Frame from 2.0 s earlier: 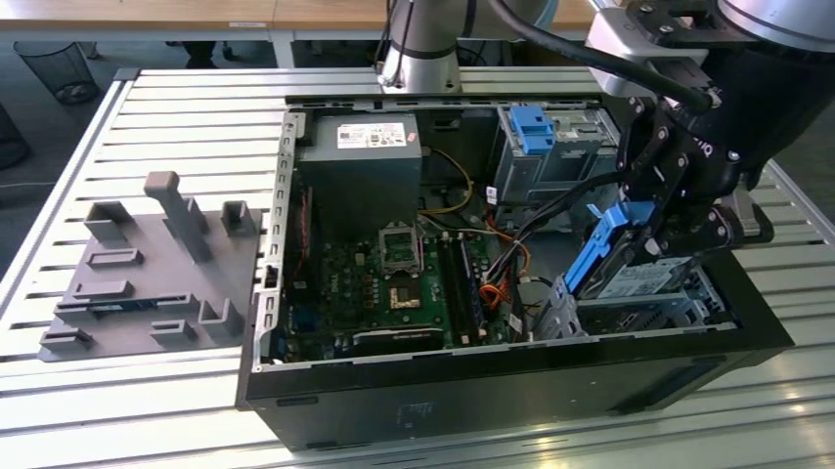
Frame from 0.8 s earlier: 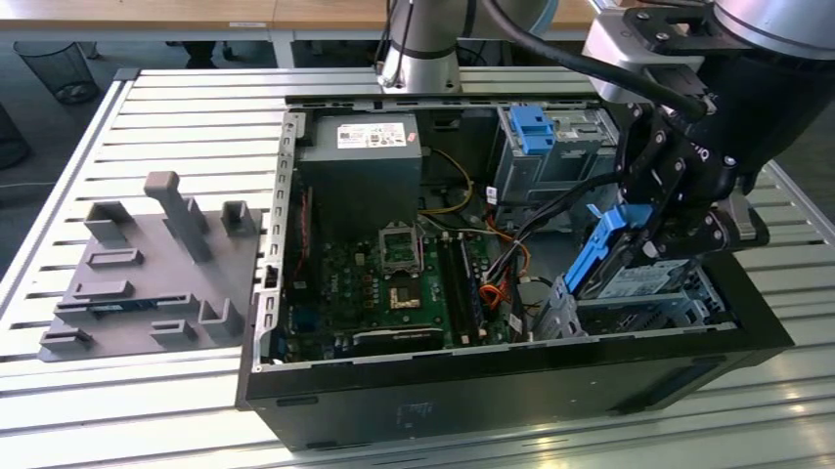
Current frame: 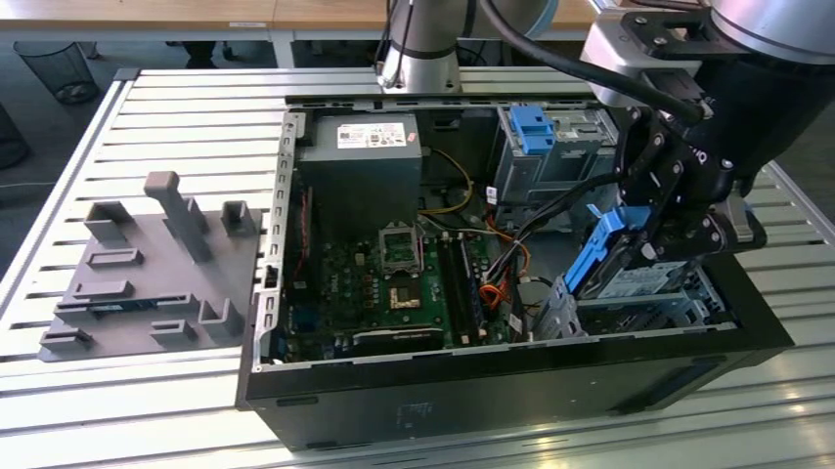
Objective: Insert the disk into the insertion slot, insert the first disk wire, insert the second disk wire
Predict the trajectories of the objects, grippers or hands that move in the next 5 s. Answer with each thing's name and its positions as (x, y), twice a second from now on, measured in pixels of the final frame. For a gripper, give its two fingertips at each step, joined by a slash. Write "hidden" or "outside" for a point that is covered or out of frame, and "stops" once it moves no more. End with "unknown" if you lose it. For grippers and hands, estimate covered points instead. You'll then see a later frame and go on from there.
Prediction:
hard disk in blue caddy: (642, 257) (641, 258) (639, 259) (638, 261) (636, 262) (635, 263) (634, 264) (633, 265) stops

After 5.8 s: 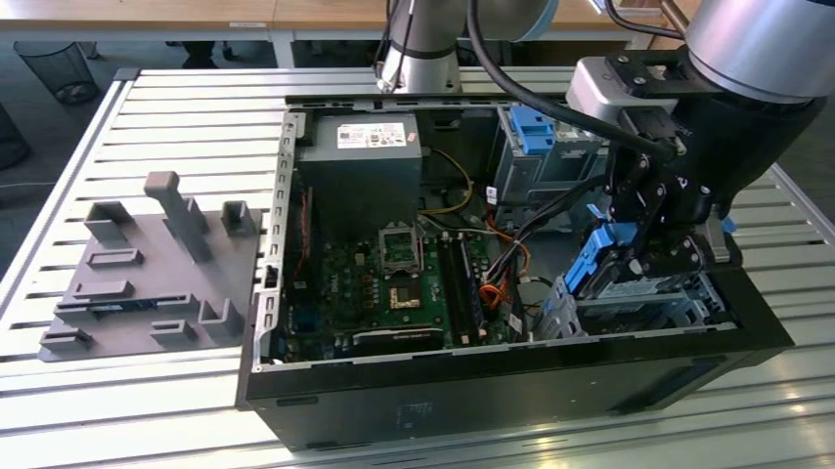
hard disk in blue caddy: (629, 271) (628, 272) (626, 274) (625, 276) (624, 277) (623, 278) (622, 279) (621, 280) stops

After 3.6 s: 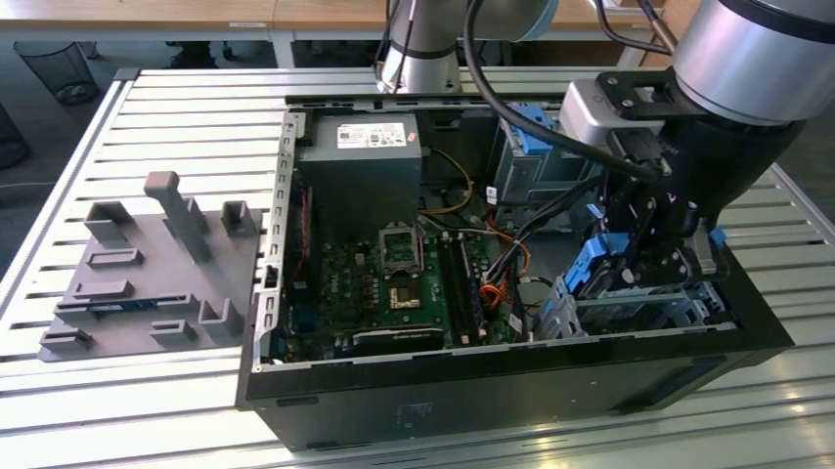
hard disk in blue caddy: (621, 280) (620, 282) (618, 284) (617, 285) (614, 290) (607, 300) (598, 314) stops

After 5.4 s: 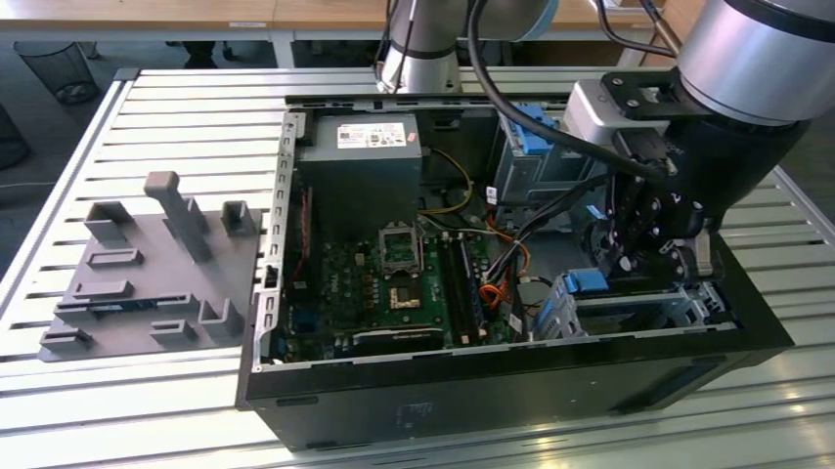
gripper: (613, 272)/(614, 272) (617, 272)/(618, 272) (620, 271)/(620, 272) (621, 270)/(621, 271) (622, 268)/(623, 269) (624, 266)/(624, 267) (626, 263)/(626, 264) (627, 262)/(628, 262) (631, 262)/(631, 262) (636, 261)/(636, 262) (638, 259)/(639, 259)

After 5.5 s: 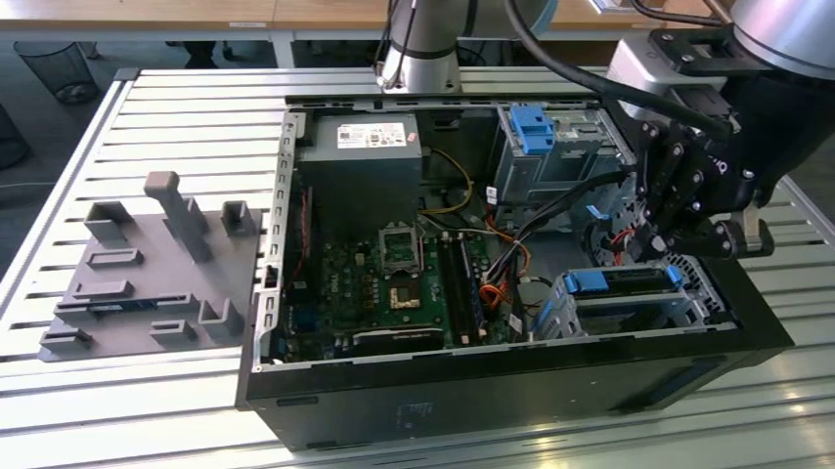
gripper: (643, 254)/(643, 254) (652, 252)/(652, 252) (660, 246)/(660, 247) (656, 242)/(657, 242) (649, 237)/(649, 237) (648, 234)/(649, 235) (649, 232)/(650, 232) (645, 224)/(651, 235) (637, 218)/(646, 235) stops

